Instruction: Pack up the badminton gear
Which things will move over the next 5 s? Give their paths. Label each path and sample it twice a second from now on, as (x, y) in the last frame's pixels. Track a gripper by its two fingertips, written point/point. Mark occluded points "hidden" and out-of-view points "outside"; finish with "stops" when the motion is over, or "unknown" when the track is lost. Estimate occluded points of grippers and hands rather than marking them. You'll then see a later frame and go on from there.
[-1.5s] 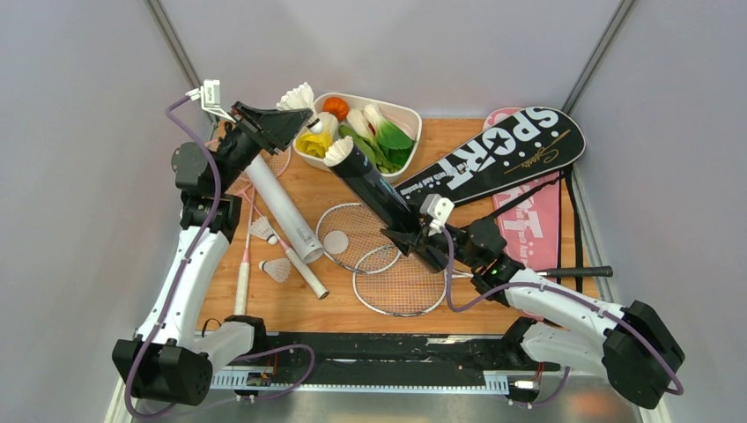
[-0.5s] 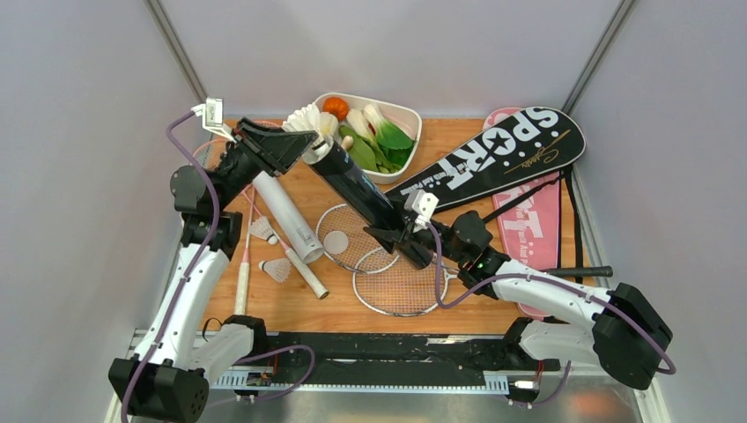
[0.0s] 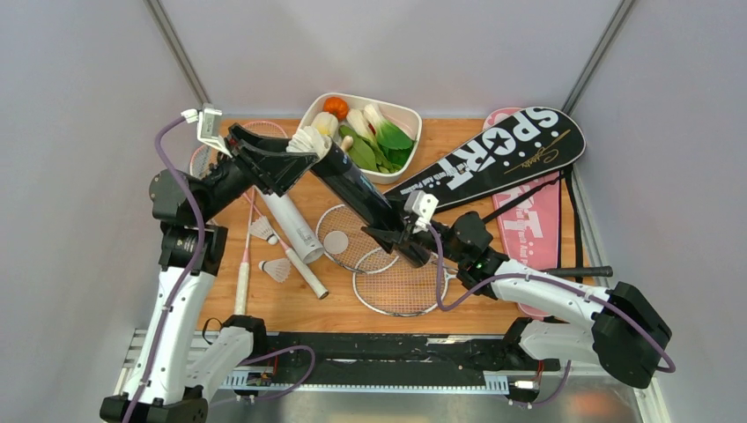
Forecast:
black shuttlecock tube: (370, 206) (377, 214) (384, 223) (385, 227) (379, 222) (375, 220) stops
white feather shuttlecock: (308, 144) (315, 160) (321, 175) (319, 187) (313, 188) (308, 189) (305, 193) (305, 197) (309, 192) stops
robot's left gripper: (307, 142)/(317, 153) (291, 159)/(308, 174) (288, 165)/(295, 171) (307, 167)/(307, 167) (321, 187)/(321, 187) (328, 194)/(328, 194) (311, 181)/(316, 183) (294, 163)/(302, 166) (300, 179)/(306, 184) (308, 187)/(311, 190) (309, 188)/(312, 190)
robot's right gripper: (362, 225)/(376, 200) (374, 233)/(387, 206) (384, 246)/(396, 219) (386, 252)/(397, 225) (382, 244)/(393, 216) (378, 243)/(387, 216) (378, 243)/(387, 215) (378, 243)/(387, 215) (381, 238)/(390, 211) stops

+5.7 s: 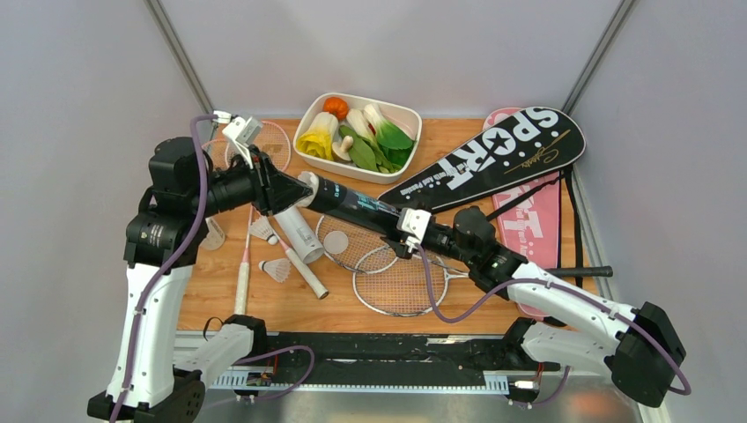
black shuttlecock tube: (370, 214) (369, 217) (368, 220) (368, 222) (371, 220) (382, 219) (425, 193) (448, 191) (460, 192) stops
white feather shuttlecock: (308, 189) hidden hidden hidden hidden (321, 191) (389, 129) (424, 119) (438, 118) stops
robot's left gripper: (308, 186)/(312, 189) (317, 193)/(317, 193) (319, 198)/(319, 198) (321, 200)/(321, 200) (307, 188)/(316, 193) (288, 168)/(300, 175) (292, 188)/(304, 192) (317, 213)/(339, 219) (334, 236)/(352, 242) (340, 242)/(348, 245) (345, 245)/(350, 247)
robot's right gripper: (381, 236)/(390, 208) (382, 238)/(390, 210) (376, 240)/(382, 212) (373, 242)/(380, 213) (376, 240)/(383, 211) (382, 239)/(392, 211) (415, 214)/(437, 193) (434, 212)/(459, 193) (442, 213)/(467, 195) stops

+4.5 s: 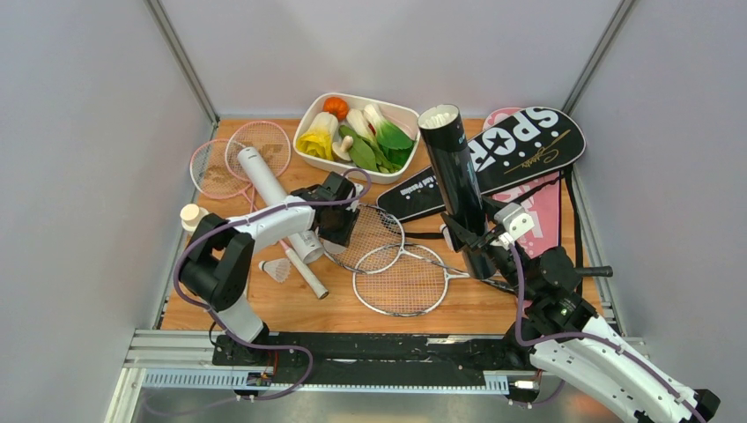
black shuttlecock tube: (460, 192) (460, 192) (460, 192) (439, 207) (419, 222) (404, 231) (395, 238) stops
white feather shuttlecock: (439, 118) (439, 118) (439, 118) (408, 144) (376, 170) hidden hidden hidden hidden hidden hidden
round translucent tube lid: (336, 242) (336, 242) (335, 243) (322, 216) (308, 188) (311, 194) (319, 216) (322, 225) (323, 229) (324, 232) (326, 237)
robot's left gripper: (340, 243)/(348, 245) (345, 245)/(350, 247) (348, 247)/(348, 247) (348, 229)/(348, 229) (318, 192)/(318, 192) (323, 197)/(323, 197) (325, 219)/(325, 219) (328, 229)/(328, 229) (333, 233)/(333, 233) (335, 236)/(335, 236) (337, 242)/(337, 242)
robot's right gripper: (442, 213)/(468, 195) (442, 213)/(468, 195) (442, 213)/(468, 195) (429, 218)/(453, 200) (414, 241)/(432, 222) (404, 254)/(415, 230) (401, 254)/(411, 229) stops

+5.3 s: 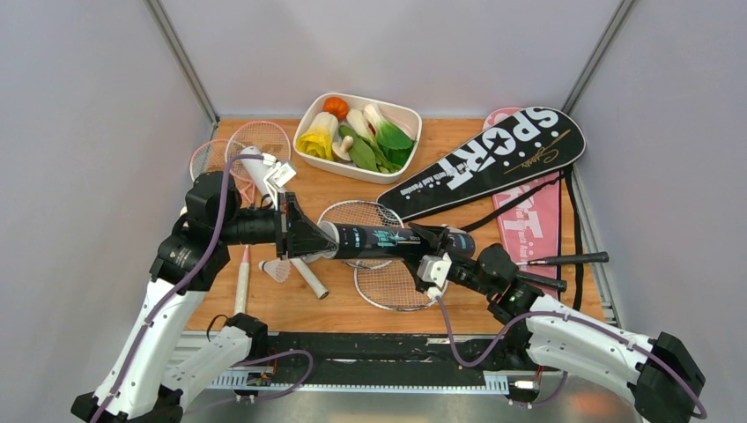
black shuttlecock tube: (400, 242) (401, 244) (400, 246) (398, 246) (389, 242) (382, 234) (416, 213) (453, 199) (492, 192) (525, 186) (526, 187)
white feather shuttlecock: hidden hidden hidden hidden (331, 245) (333, 227) (389, 154) (452, 117) (511, 108) (560, 104) (560, 105)
round translucent tube lid: (328, 240) (330, 243) (331, 250) (332, 253) (314, 270) (317, 319) (382, 319) (406, 319) hidden hidden hidden
robot's left gripper: (339, 245)/(339, 245) (342, 248)/(342, 248) (346, 252)/(346, 252) (346, 258)/(343, 262) (351, 212)/(346, 222) (343, 170)/(344, 180) (300, 195)/(314, 196) (334, 273)/(350, 278) (383, 299)/(404, 314) (396, 305)/(416, 323) (399, 313)/(416, 328)
robot's right gripper: (398, 254)/(407, 227) (399, 254)/(409, 227) (399, 256)/(407, 229) (396, 260)/(402, 233) (392, 248)/(401, 219) (386, 251)/(394, 222) (403, 227)/(424, 209) (432, 214)/(457, 204) (461, 208)/(488, 199) (489, 206)/(517, 198) (488, 207)/(517, 199)

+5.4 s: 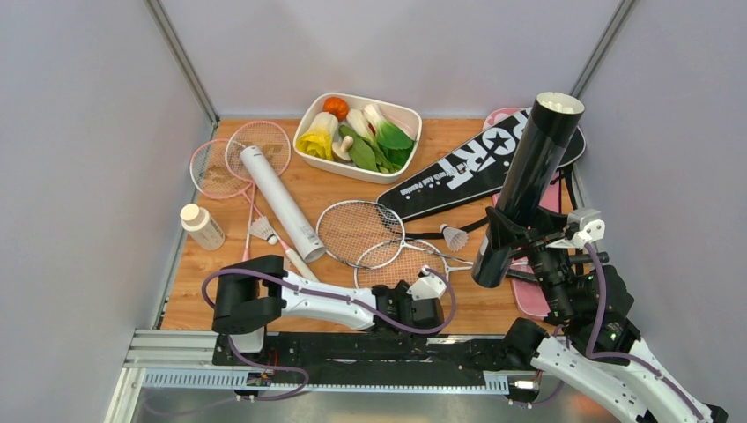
black shuttlecock tube: (526, 188) (522, 193) (484, 219) (450, 242) (449, 240) (451, 238) (455, 236) (469, 232) (484, 228) (493, 227) (493, 227)
round translucent tube lid: hidden hidden hidden (400, 269) (391, 269) (389, 276) (389, 286) hidden hidden hidden hidden
robot's left gripper: (397, 313)/(414, 328) (391, 278)/(410, 286) (397, 273)/(407, 272) (396, 266)/(406, 263) (386, 264)/(399, 263) (371, 261)/(393, 260) (371, 269)/(393, 281) (389, 279)/(401, 297) (386, 284)/(394, 301) (391, 289)/(391, 289) (384, 268)/(391, 279)
robot's right gripper: (488, 207)/(517, 199) (486, 210)/(513, 202) (450, 237)/(472, 229) (430, 251)/(451, 247) (428, 249)/(449, 245) (431, 248)/(452, 243) (433, 248)/(453, 243) (451, 241)/(472, 237) (461, 236)/(483, 234) stops

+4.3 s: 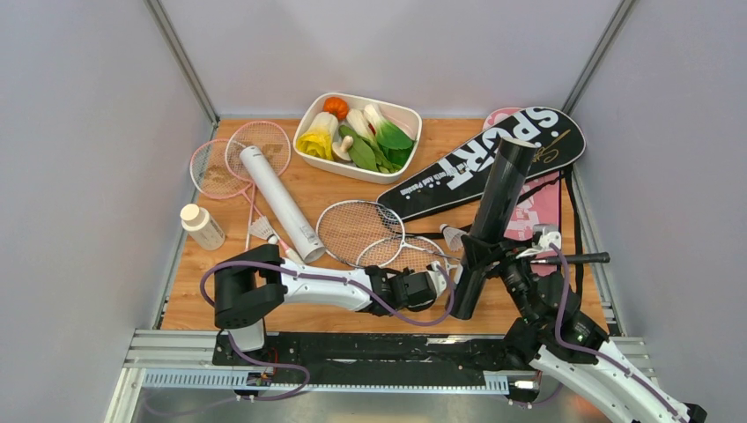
robot's left gripper: (390, 290)/(392, 295) (386, 275)/(386, 275) (383, 272)/(396, 297) (378, 266)/(390, 290) (368, 254)/(381, 278) (361, 243)/(375, 266) (344, 223)/(362, 244) (338, 245)/(351, 271) (339, 254)/(336, 279) (352, 255)/(347, 270) (348, 263)/(348, 263)

